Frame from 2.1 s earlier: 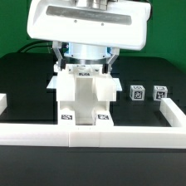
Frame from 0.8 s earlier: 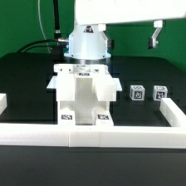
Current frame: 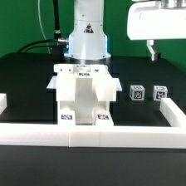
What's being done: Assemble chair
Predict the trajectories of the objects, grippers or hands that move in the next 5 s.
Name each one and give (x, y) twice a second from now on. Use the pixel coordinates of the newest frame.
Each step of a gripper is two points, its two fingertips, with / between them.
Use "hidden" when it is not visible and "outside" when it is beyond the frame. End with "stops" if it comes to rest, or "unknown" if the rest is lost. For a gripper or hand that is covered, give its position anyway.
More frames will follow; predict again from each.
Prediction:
white tagged cube nut: (160, 93) (160, 93) (160, 93) (160, 93) (160, 93) (160, 93) (161, 93) (162, 93) (163, 93) (161, 74) (158, 50)
gripper: (160, 61)/outside (160, 65)/outside (157, 68)/outside (153, 74)/(182, 74) (155, 76)/(183, 77) (157, 86)/(184, 88) (155, 88)/(182, 90) (152, 91)/(179, 93) (159, 92)/(171, 93) (157, 80)/(170, 81) (151, 49)/(165, 49)

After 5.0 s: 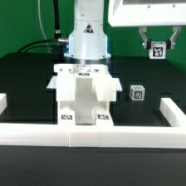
white tagged cube nut: (158, 50) (142, 46) (134, 42) (120, 46) (106, 49) (101, 57) (101, 59) (103, 59) (104, 60) (104, 61) (105, 62)
gripper: (151, 49)/(165, 49) (140, 47)/(154, 46) (127, 38)/(142, 38) (108, 44)/(124, 44) (99, 46)/(115, 46) (94, 54)/(109, 54) (94, 56)/(110, 57) (95, 56)/(110, 56) (99, 57)/(115, 57) (98, 59)/(113, 59) (98, 62)/(114, 62)

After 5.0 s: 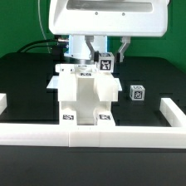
white tagged cube nut: (105, 62) (105, 63) (105, 63) (105, 63) (106, 63) (106, 63) (104, 63) (102, 63) (100, 63) (102, 64) (107, 64)
white chair assembly: (86, 93) (86, 93) (86, 93) (86, 93) (86, 93) (86, 93) (84, 93) (83, 93) (82, 93) (85, 93) (90, 93)
gripper: (98, 62)/(114, 62) (98, 62)/(114, 62) (86, 59)/(121, 59) (79, 40)/(115, 39) (81, 46)/(116, 46) (84, 54)/(119, 55) (84, 59)/(118, 60) (94, 60)/(110, 60) (91, 59)/(106, 60) (97, 59)/(112, 62) (100, 59)/(111, 63)

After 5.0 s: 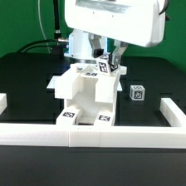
white tagged cube nut: (107, 64) (110, 64) (111, 64) (113, 64) stops
white chair assembly: (90, 93) (92, 93) (95, 93) (97, 93) stops
gripper: (100, 59)/(111, 63) (104, 59)/(110, 63) (108, 58)/(112, 63) (107, 49)/(125, 57) (106, 52)/(141, 55) (104, 51)/(141, 51) (103, 49)/(139, 44) (96, 56)/(132, 53) (94, 62)/(130, 59) (104, 63)/(120, 62) (104, 63)/(120, 62)

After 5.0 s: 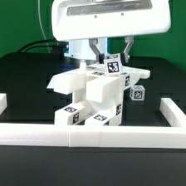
white tagged cube nut: (113, 65) (116, 65) (120, 66) (122, 67) (122, 67) (121, 67) (121, 67) (121, 67) (121, 67) (123, 67) (117, 67)
white chair assembly: (98, 93) (105, 93) (112, 93) (118, 94) (126, 94) (126, 94) (126, 94) (126, 94) (126, 94) (126, 94) (124, 95)
gripper: (104, 63)/(120, 62) (108, 63)/(123, 63) (113, 63)/(124, 64) (116, 64)/(122, 65) (119, 65)/(119, 66) (122, 63)/(124, 65) (115, 63)/(134, 65) (110, 65)/(141, 65) (107, 65)/(140, 65) (115, 66)/(131, 65) (111, 66)/(126, 66)

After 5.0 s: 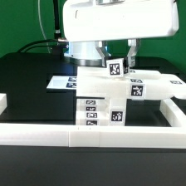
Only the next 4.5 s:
gripper: (111, 66)/(126, 66) (113, 65)/(124, 66) (116, 66)/(119, 67) (118, 66)/(118, 67) (112, 63)/(124, 65) (104, 64)/(133, 65) (101, 68)/(137, 69) (104, 69)/(131, 70) (110, 69)/(126, 70) (111, 69)/(125, 70)

